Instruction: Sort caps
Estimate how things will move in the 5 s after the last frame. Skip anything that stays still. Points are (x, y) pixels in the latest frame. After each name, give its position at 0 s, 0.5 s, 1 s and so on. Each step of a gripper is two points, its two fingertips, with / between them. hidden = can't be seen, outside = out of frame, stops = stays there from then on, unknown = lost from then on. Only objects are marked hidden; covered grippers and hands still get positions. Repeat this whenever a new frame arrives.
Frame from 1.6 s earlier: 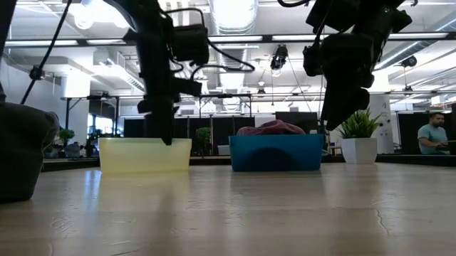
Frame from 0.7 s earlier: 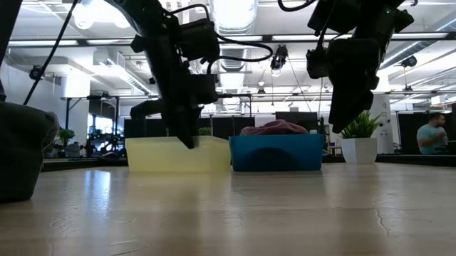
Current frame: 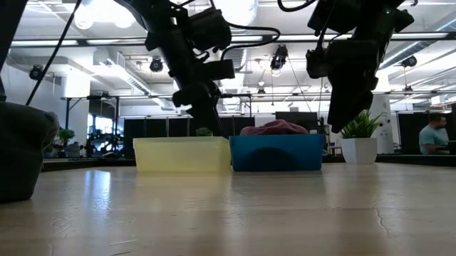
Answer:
dark grey cap: (6, 152) (6, 152) (6, 152) (6, 152) (6, 152) (6, 152) (75, 156) (196, 161) (236, 161) (252, 165) (217, 162)
robot's left gripper: (221, 135)/(220, 135) (204, 124)/(202, 124) (212, 150)/(210, 151) (214, 127)/(213, 127) (114, 93)/(111, 90) outside (18, 163)/(7, 160) (189, 58)/(188, 54) (209, 161)/(209, 161) (252, 93)/(252, 87) (160, 131)/(158, 131)
robot's right gripper: (332, 124)/(335, 132) (332, 124)/(335, 132) (332, 124)/(335, 132) (334, 124)/(337, 132) (325, 115)/(325, 126) (302, 100)/(308, 117) (326, 101)/(329, 124) (348, 100)/(349, 125) (329, 141)/(342, 165) (273, 116)/(286, 132) (362, 95)/(377, 131)

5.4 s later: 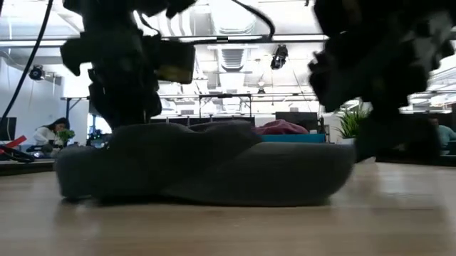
dark grey cap: (204, 164) (215, 134) (227, 104) (261, 109) (311, 137) (305, 130) (264, 91) (238, 65) (220, 52) (203, 39) (180, 21)
robot's left gripper: (142, 164)/(141, 163) (154, 135)/(152, 133) outside (138, 67)/(139, 65) (217, 149)/(220, 147) (339, 62)/(342, 53) (295, 93)/(298, 88) (220, 97)/(222, 94) (223, 38)/(225, 34) (171, 50)/(172, 45) (214, 50)/(216, 45)
robot's right gripper: (328, 113)/(350, 158) (261, 117)/(270, 141) (255, 16)/(255, 16) (376, 130)/(375, 129) (417, 146)/(416, 145) (372, 143)/(369, 140) (314, 79)/(313, 77) (293, 39)/(293, 38) (290, 39)/(290, 38) (281, 33)/(280, 32) (261, 3)/(260, 2)

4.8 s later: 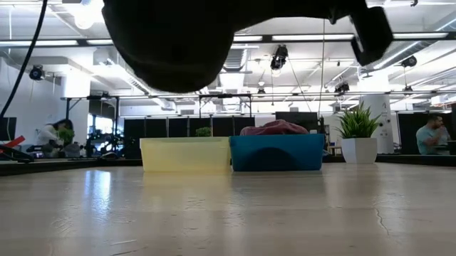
dark grey cap: (187, 27) (170, 13) (161, 15) (155, 16) (154, 17) (152, 17) (153, 18) (153, 17) (149, 17) (142, 18) (147, 21)
robot's left gripper: (222, 41)/(224, 33) (198, 19)/(199, 14) (187, 19)/(188, 15) (185, 27)/(191, 7) (169, 42)/(174, 23) (167, 15)/outside (143, 51)/(142, 37) (150, 63)/(151, 54) (156, 41)/(157, 28) (148, 38)/(148, 28) (108, 10)/outside
robot's right gripper: (266, 14)/(265, 13) outside (247, 0)/outside (247, 5)/(247, 4) (245, 6)/(245, 5) (245, 7)/(245, 6) (245, 7)/(244, 5) (243, 6)/(243, 4) (242, 7)/(241, 6) (237, 10)/(237, 9) (234, 17)/(234, 15)

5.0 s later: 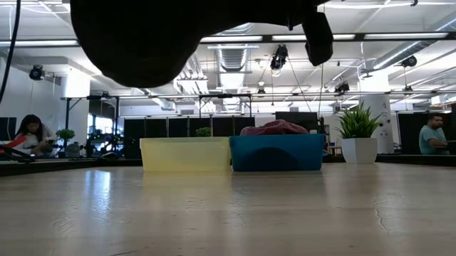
dark grey cap: (147, 21) (145, 8) hidden hidden hidden hidden hidden hidden hidden hidden (201, 2)
robot's left gripper: (108, 10)/outside (99, 7)/outside outside outside outside outside outside outside outside outside outside
robot's right gripper: (234, 17)/(234, 15) outside outside outside outside outside outside outside outside outside outside

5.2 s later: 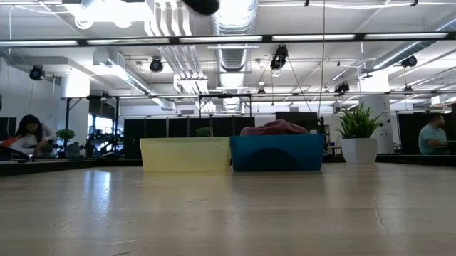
dark grey cap: (201, 2) (196, 53) (192, 104) (187, 119) (189, 133) (198, 137) (201, 144) (200, 151) stops
robot's left gripper: outside (188, 21)/(188, 20) (199, 85)/(198, 85) (195, 84)/(194, 84) (195, 113)/(194, 113) (219, 113)/(218, 114) (217, 112)/(214, 116) (223, 80)/(224, 81) (275, 8)/outside (299, 47)/(297, 27) (242, 106)/(236, 90)
robot's right gripper: outside (301, 2)/(303, 6) (309, 7)/(308, 10) (330, 9)/(331, 13) (323, 5)/(324, 10) (323, 6)/(325, 12) (323, 7)/(325, 12) (337, 14)/(338, 20) (408, 34)/(405, 49) outside outside

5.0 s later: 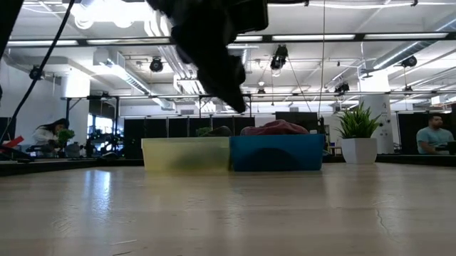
charcoal cap with stitched brim: hidden (405, 174) (369, 169) (373, 169) (365, 169) (383, 172) (386, 173) (383, 159) (367, 122) (273, 77) (189, 137)
robot's left gripper: (242, 106)/(236, 90) (214, 129)/(201, 116) (188, 135)/(181, 112) (183, 134)/(197, 99) (218, 166)/(239, 127) (244, 169)/(265, 126) (224, 230)/(249, 196) (289, 172)/(309, 135) (312, 44)/(312, 42) (203, 11)/(202, 11) (103, 67)/(102, 68)
robot's right gripper: outside outside (435, 10)/(427, 57) outside outside (432, 115)/(431, 151) outside (448, 145)/(437, 189) (439, 18)/(410, 79) outside (350, 79)/(370, 98)

